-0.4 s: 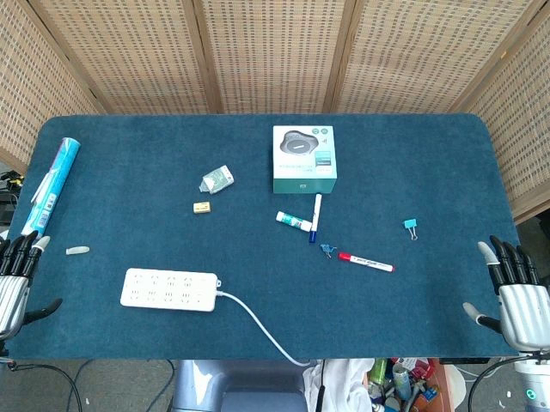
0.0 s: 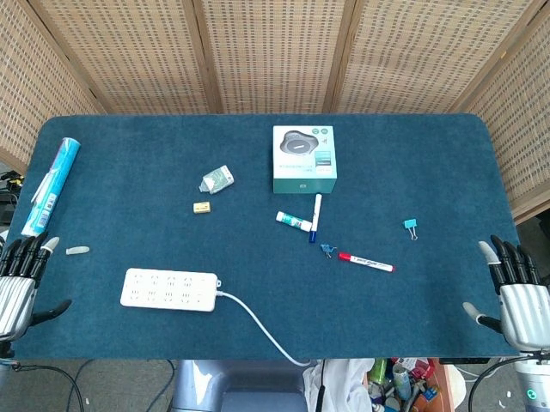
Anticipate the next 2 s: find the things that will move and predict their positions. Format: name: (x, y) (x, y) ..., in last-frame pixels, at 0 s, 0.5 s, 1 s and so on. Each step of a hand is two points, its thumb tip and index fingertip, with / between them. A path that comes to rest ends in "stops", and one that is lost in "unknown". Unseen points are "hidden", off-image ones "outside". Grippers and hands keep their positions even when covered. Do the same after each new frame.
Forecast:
left hand: (70, 301)/(58, 239) (117, 300)/(137, 265) (162, 305)/(180, 281) (179, 308)/(197, 288) (183, 309)/(200, 289)

